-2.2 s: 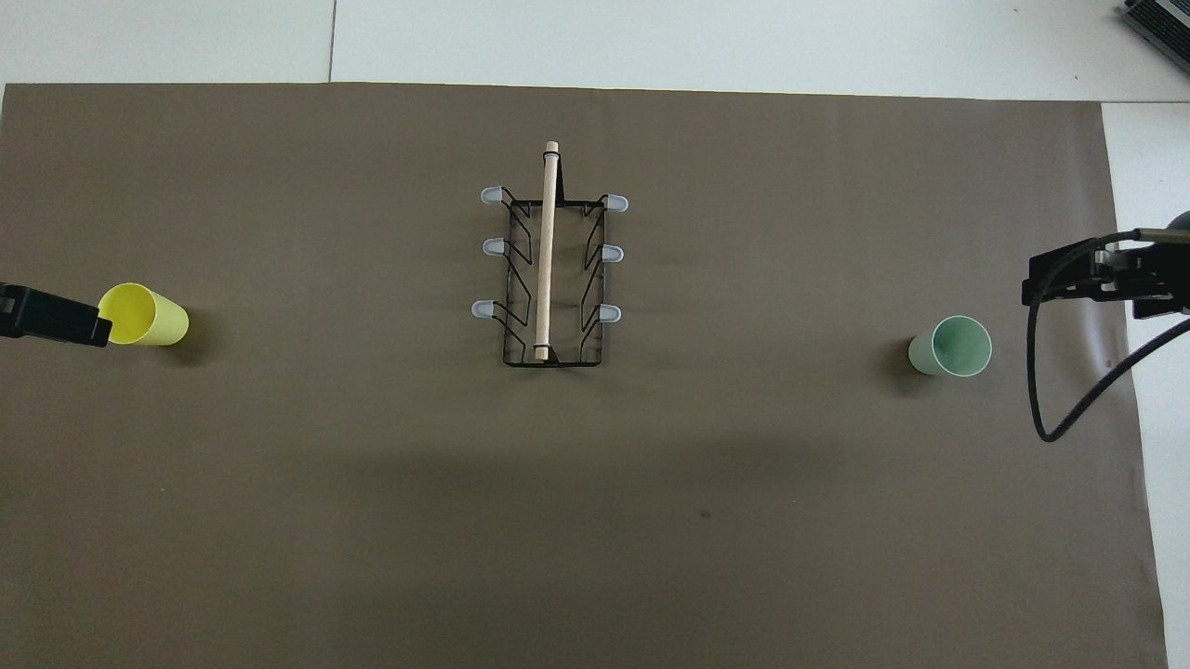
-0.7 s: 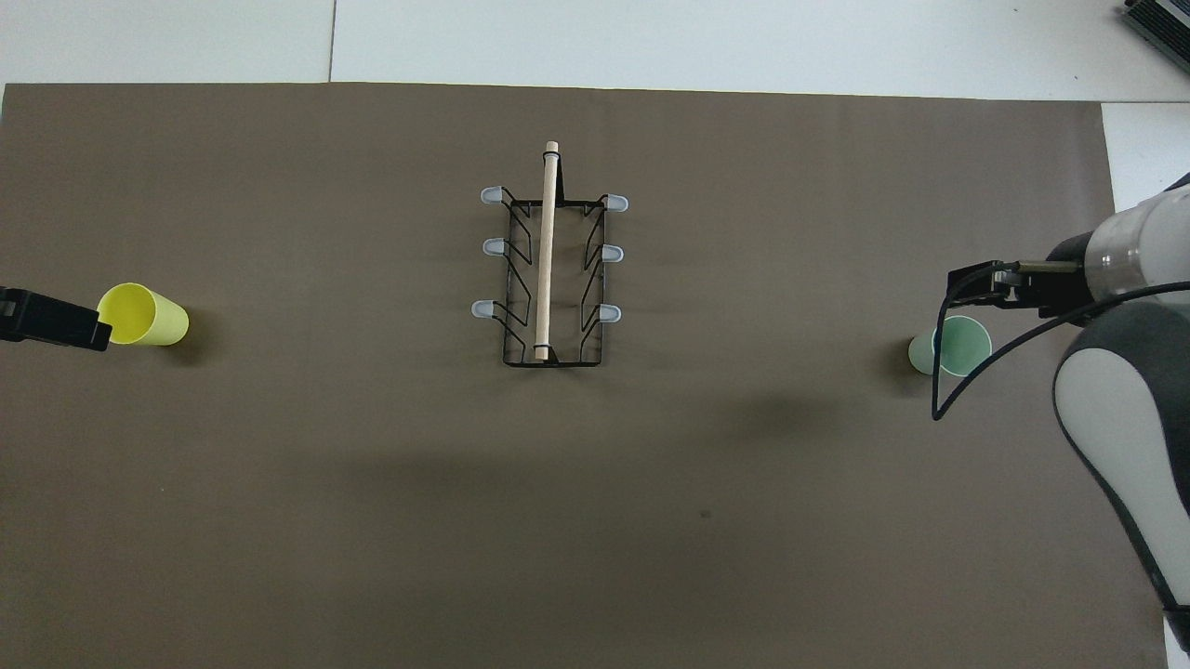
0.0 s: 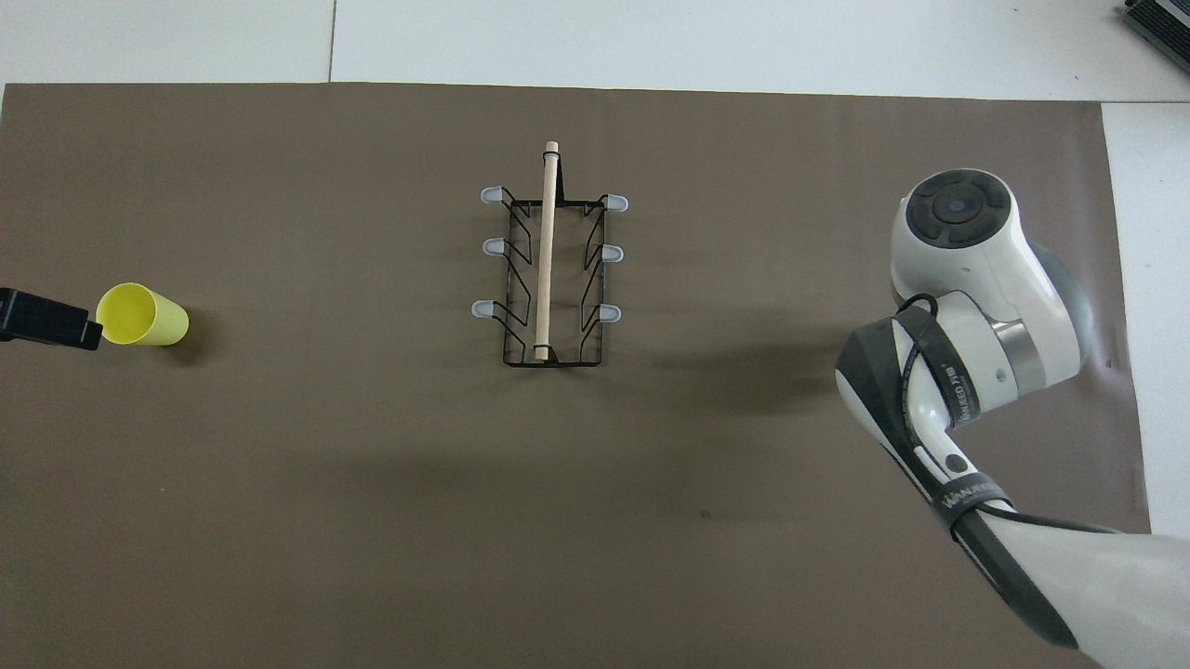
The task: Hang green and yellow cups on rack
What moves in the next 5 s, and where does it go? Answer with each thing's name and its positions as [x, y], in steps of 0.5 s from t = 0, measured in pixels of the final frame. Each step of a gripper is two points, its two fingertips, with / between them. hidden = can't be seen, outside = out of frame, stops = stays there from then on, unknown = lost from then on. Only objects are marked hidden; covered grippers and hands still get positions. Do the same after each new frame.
green cup: hidden hidden [950, 347] [950, 347] [952, 348] [951, 346] [946, 340] hidden [907, 301] [839, 257] [797, 254]
robot's left gripper: [88, 336]/outside [85, 333]/outside [73, 302]/outside [43, 274]/outside [31, 257]/outside [35, 233]/[16, 298] [50, 257]/[52, 326] [76, 289]/[88, 356] [94, 302]/[114, 364] [113, 305]/[142, 362] [132, 305]/[166, 358]
robot's right gripper: [957, 298]/[908, 350] [922, 302]/[908, 369] [918, 313]/[923, 377] [932, 320]/[943, 384] [952, 318]/[961, 382] [951, 320]/[957, 368] [962, 306]/[960, 354] [963, 303]/[951, 352] [909, 279]/[889, 324] [837, 240]/[816, 285] [796, 247]/[775, 296]

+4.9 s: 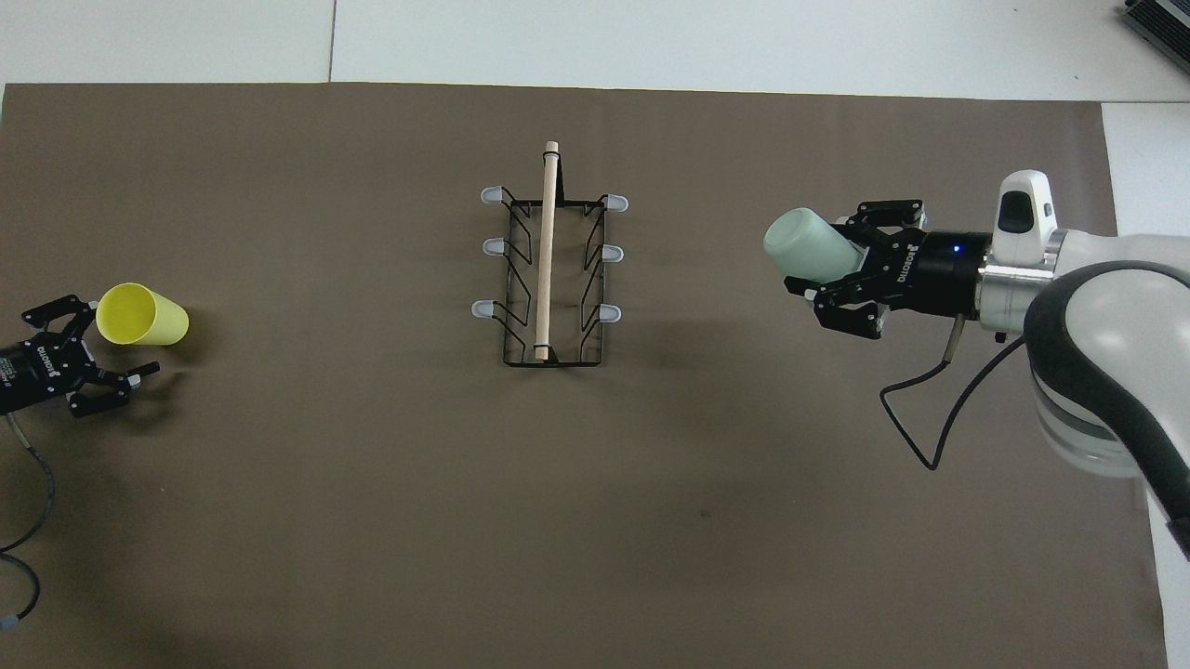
yellow cup: [143, 316] [149, 318] [152, 316] [154, 316] [122, 297] [128, 281] [137, 275] [147, 265] [176, 255] [234, 251] [297, 260]
green cup: [811, 249] [739, 272] [676, 286] [640, 296] [619, 301] [605, 306] [602, 307] [604, 310] stops
robot's left gripper: [126, 306]/[158, 360] [147, 301]/[184, 351] [155, 291]/[193, 342] [166, 292]/[195, 332] [137, 268]/[169, 309] [135, 244]/[160, 296] [158, 236]/[167, 293] [144, 217]/[141, 278] [178, 212]/[162, 272] [218, 200]/[194, 259] [320, 231]/[291, 287]
robot's right gripper: [802, 242]/[781, 290] [739, 251]/[709, 299] [679, 263]/[644, 306] [638, 275]/[602, 317] [625, 278]/[589, 320] [608, 284]/[574, 325] [602, 284]/[570, 325] [604, 284]/[572, 325] [618, 280]/[572, 337] [699, 233]/[646, 290] [792, 201]/[745, 265]

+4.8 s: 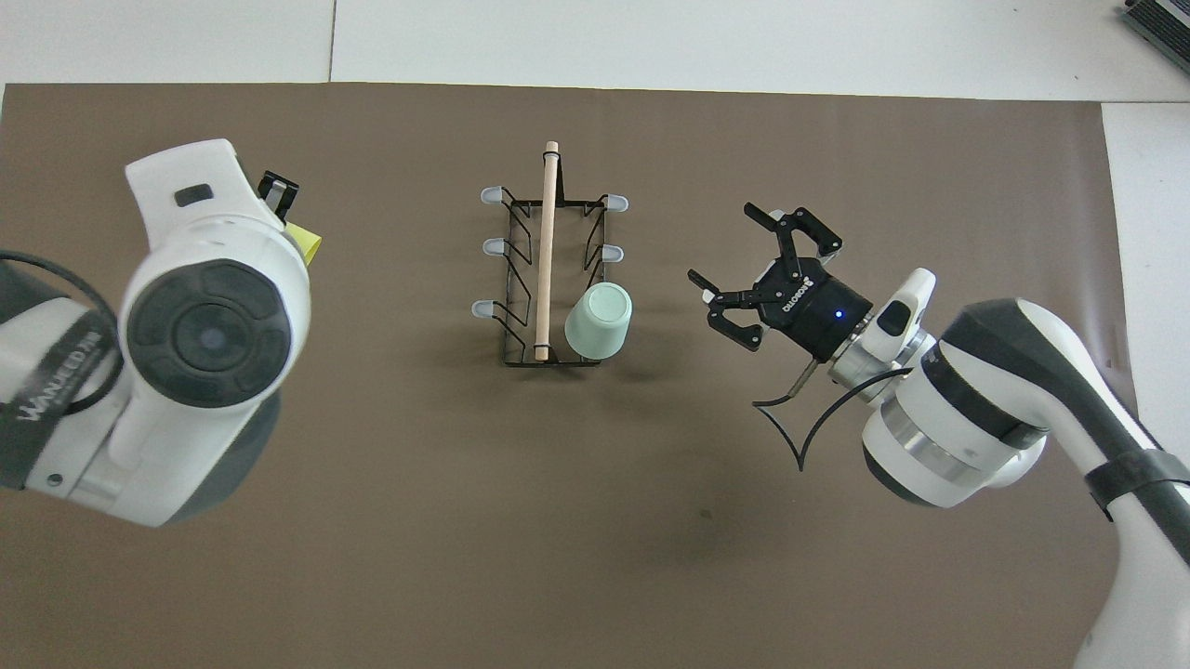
yellow cup: [275, 249] [322, 274] [375, 282] [422, 284] [449, 293] [469, 308] [492, 313] [498, 314] hidden [498, 314] [498, 314]
robot's left gripper: [281, 214]/[254, 271] [355, 250]/[327, 305] [386, 255]/[362, 310] [436, 256]/[416, 308] [459, 273]/[439, 324] [464, 277]/[444, 328] [475, 268]/[447, 341] [471, 267]/[441, 343] [407, 254]/[353, 321] [326, 255]/[235, 294] [231, 269]/[125, 273]
robot's right gripper: [749, 211]/[699, 272] [824, 203]/[781, 268] [876, 199]/[836, 264] [949, 207]/[898, 266] [1051, 234]/[976, 273] [1074, 296]/[982, 299] [1130, 353]/[1024, 341] [1126, 349]/[1024, 337] [1148, 346]/[1047, 338] [1140, 349]/[1039, 344] [1114, 334]/[1017, 329]

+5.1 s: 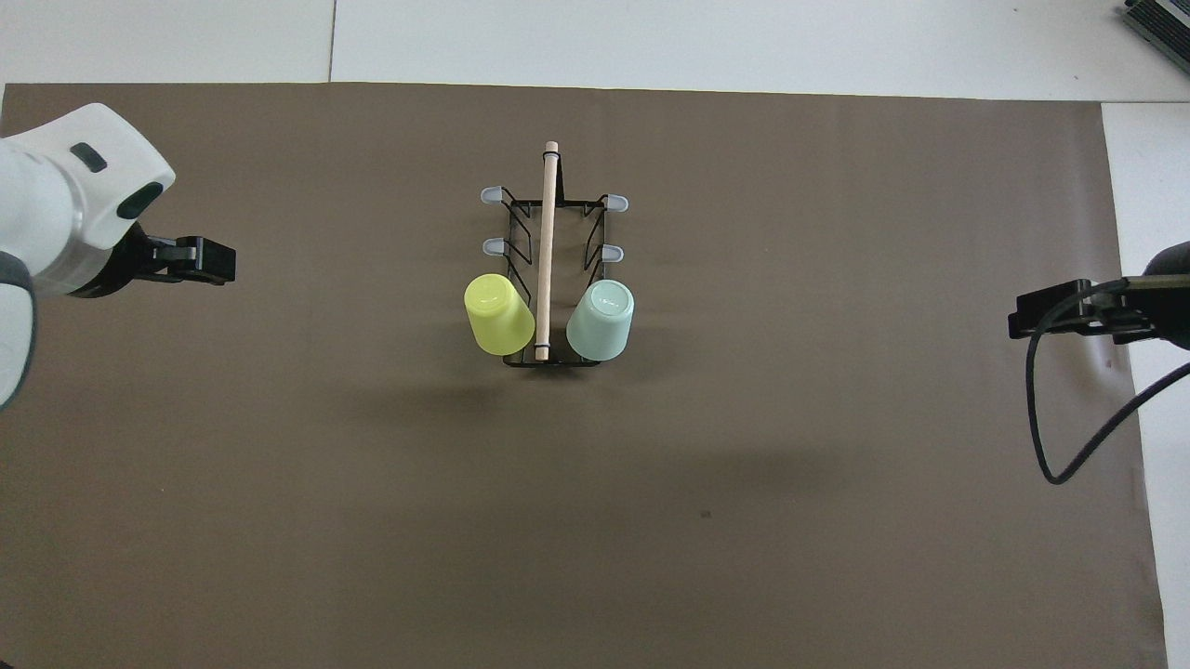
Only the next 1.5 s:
robot's left gripper: [214, 273]/[111, 271] [146, 294]/[44, 283] [125, 308]/[20, 299] [106, 304]/outside

